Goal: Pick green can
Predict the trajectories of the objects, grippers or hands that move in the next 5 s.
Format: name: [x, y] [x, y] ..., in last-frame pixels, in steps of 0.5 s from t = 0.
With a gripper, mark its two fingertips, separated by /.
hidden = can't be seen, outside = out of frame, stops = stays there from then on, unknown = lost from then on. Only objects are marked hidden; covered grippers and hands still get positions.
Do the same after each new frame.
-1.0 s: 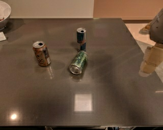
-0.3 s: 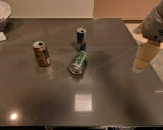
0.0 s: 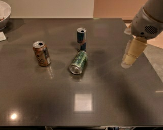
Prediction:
robot gripper: [125, 66]/[125, 32] [111, 62]/[117, 33] [99, 58]/[114, 34] [88, 55]/[112, 35] [79, 53]/[110, 38] [73, 52]/[107, 40] [71, 53]/[106, 42] [68, 58]/[104, 48] [65, 62]/[101, 55] [65, 65]/[96, 59] [70, 66]/[89, 63]

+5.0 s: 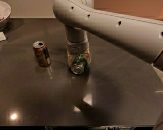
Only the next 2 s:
green can: [79, 62] [80, 62] [80, 58] [78, 52] [75, 46]
robot gripper: [70, 66]/[89, 63] [72, 64]/[88, 62] [72, 60]/[88, 58] [68, 55]/[87, 53] [65, 51]/[84, 48]

